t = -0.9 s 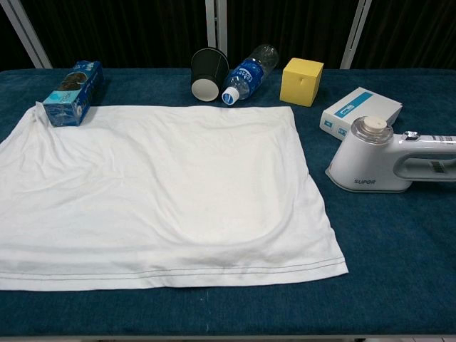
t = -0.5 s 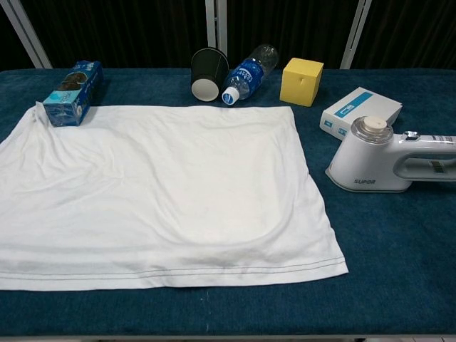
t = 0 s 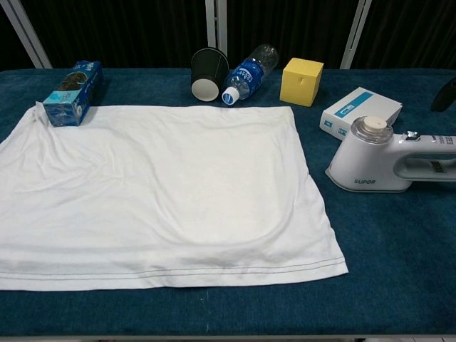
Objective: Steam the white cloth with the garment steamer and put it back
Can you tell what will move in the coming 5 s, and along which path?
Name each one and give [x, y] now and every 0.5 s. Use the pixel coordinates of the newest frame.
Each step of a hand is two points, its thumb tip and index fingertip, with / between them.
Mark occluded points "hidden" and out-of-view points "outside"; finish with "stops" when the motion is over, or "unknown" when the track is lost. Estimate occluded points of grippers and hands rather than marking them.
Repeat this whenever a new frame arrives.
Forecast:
white handheld garment steamer: [389, 159] [389, 159] [389, 159] [389, 159] [388, 155] [375, 130] [324, 96] [274, 130] [255, 162] [242, 183] [244, 178]
left robot hand: outside outside outside outside outside outside [57, 187]/[94, 152] [71, 180]/[105, 166] [73, 181]/[107, 169] stops
right robot hand: [455, 145]/[433, 109] [426, 174]/[409, 139] [420, 179]/[412, 143] [414, 188]/[415, 159] [411, 188]/[409, 160] [392, 157]/[399, 138] [335, 121]/[341, 100] [286, 147]/[287, 128] [270, 178]/[272, 157] [261, 199]/[263, 175] [262, 195]/[265, 172]

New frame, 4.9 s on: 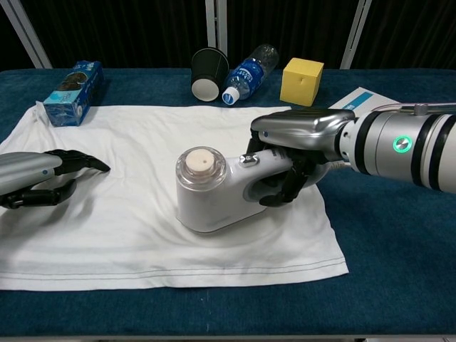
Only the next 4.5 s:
white handheld garment steamer: [240, 186] [257, 148] [260, 130] [253, 139] [273, 127] [317, 96] [379, 124] [393, 154] [385, 152] [385, 152]
left robot hand: [75, 180]/[109, 170] [74, 180]/[108, 170] [73, 180]/[108, 170] [73, 180]/[108, 170] [72, 180]/[107, 169] [62, 165]/[98, 153] [28, 135]/[69, 122] [2, 117]/[33, 101] outside outside
right robot hand: [260, 202]/[263, 178] [270, 166]/[273, 146] [270, 150]/[273, 132] [264, 159]/[268, 141] [281, 145]/[285, 129] [322, 118]/[329, 100] [395, 148]/[400, 130] [425, 189]/[413, 140] [440, 171]/[412, 99] outside

